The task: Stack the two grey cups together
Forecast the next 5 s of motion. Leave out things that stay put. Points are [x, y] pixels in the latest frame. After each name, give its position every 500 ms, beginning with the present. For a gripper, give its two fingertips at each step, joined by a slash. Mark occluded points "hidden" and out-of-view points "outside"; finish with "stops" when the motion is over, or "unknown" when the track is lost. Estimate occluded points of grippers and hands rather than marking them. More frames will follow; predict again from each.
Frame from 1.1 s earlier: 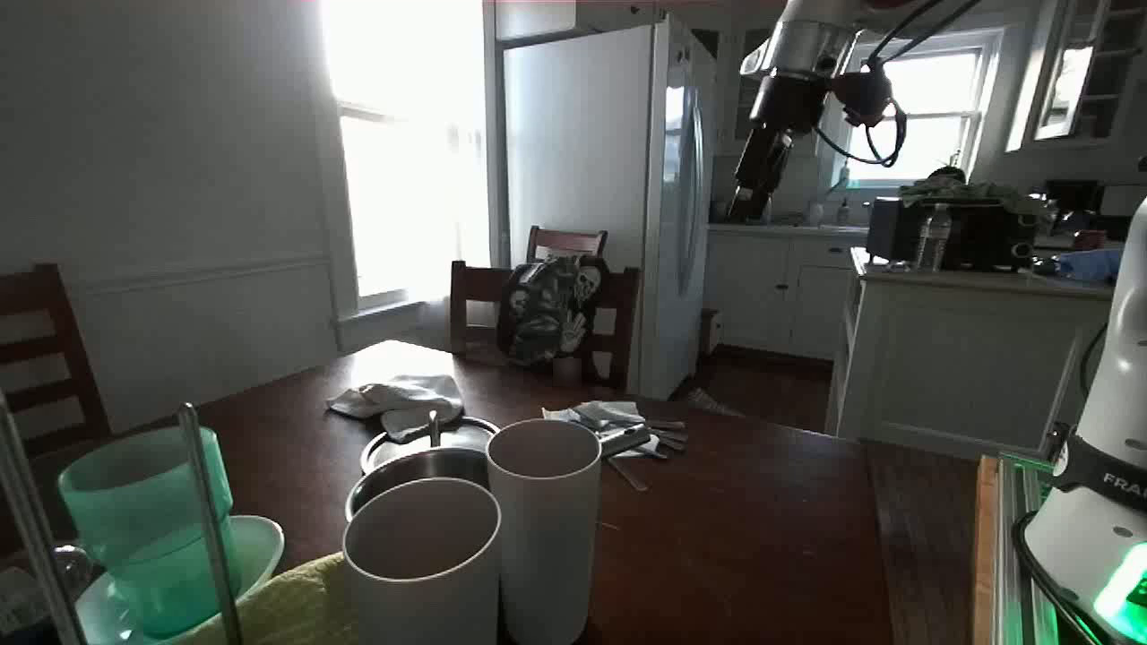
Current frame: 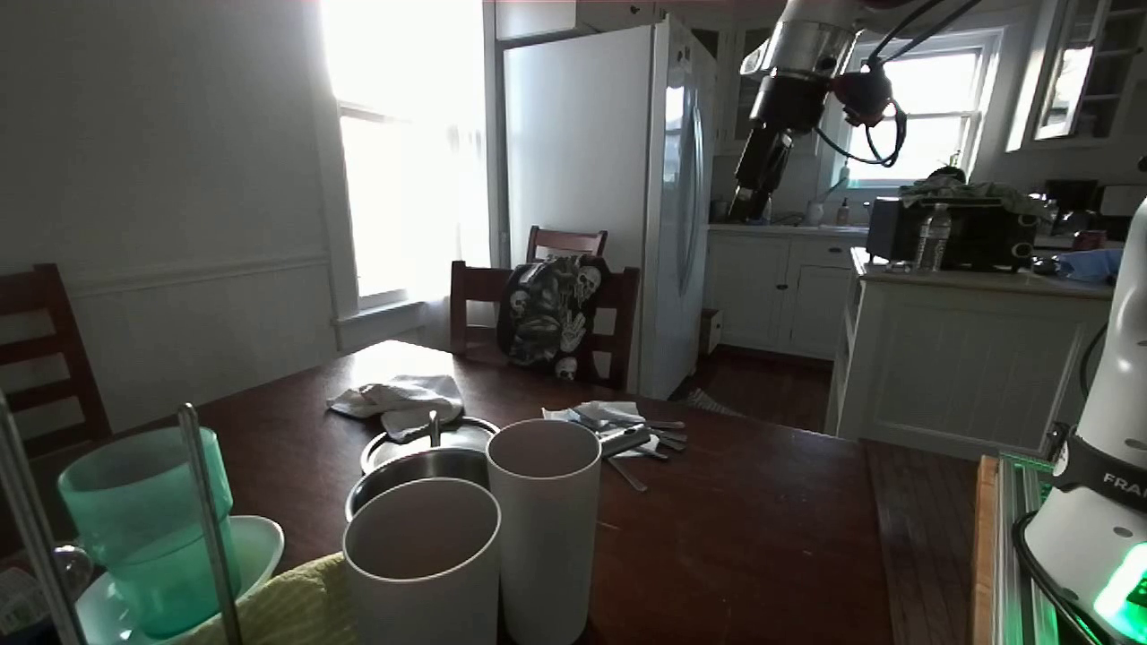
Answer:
grey cup: [543, 532] [543, 532] [543, 532] [543, 532] [543, 532] [543, 532] [541, 533] [536, 534] [530, 536] [556, 450] [539, 344]
gripper: [751, 218]/[737, 220] [737, 230]/[730, 234] [716, 278]/[712, 290] [654, 293]/[622, 297] [644, 297]/[610, 300] [628, 348]/[587, 360] [599, 395]/[547, 410] [575, 438]/[542, 450] [566, 457]/[563, 458] [599, 367]/[597, 368] [589, 239]/[586, 239]

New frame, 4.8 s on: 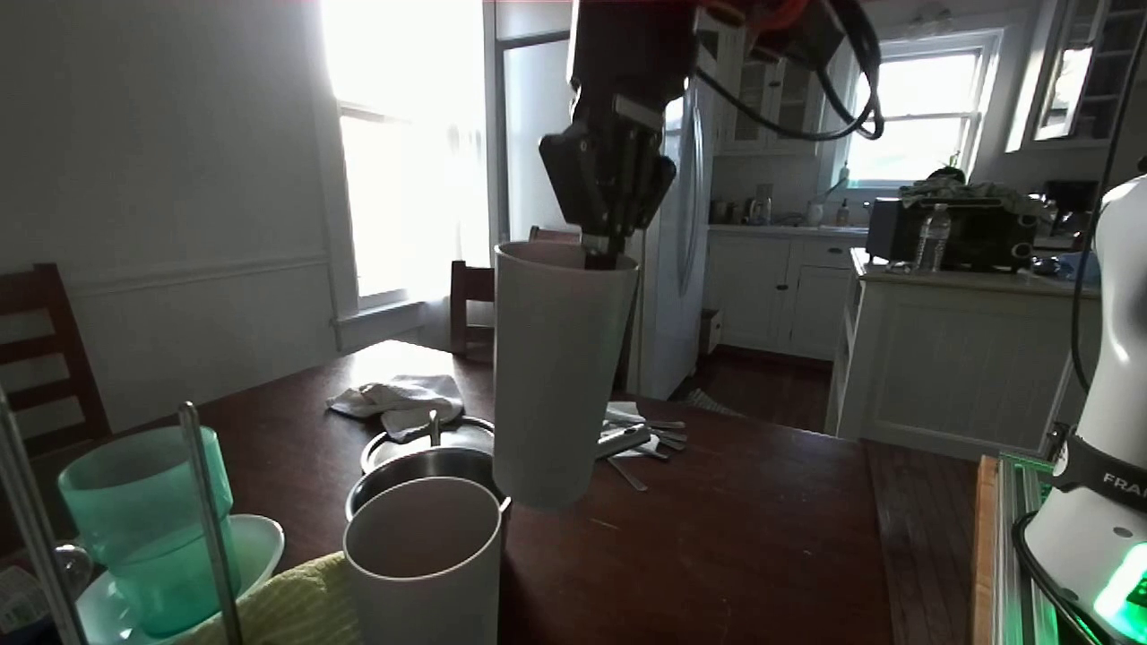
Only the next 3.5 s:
grey cup: [559, 373] [509, 302] [449, 363] [421, 419] [438, 457] [464, 511] [478, 539] [480, 541]
grey cup: [425, 597] [425, 597] [424, 592] [424, 593] [438, 587] [464, 570] [480, 563] [482, 563]
gripper: [602, 284]/[599, 284] [567, 207]/[564, 207] [503, 251]/[499, 250] [481, 311]/[477, 311] [499, 346]/[495, 347] [516, 414]/[513, 415] [535, 443]/[503, 457] [553, 405]/[473, 441]

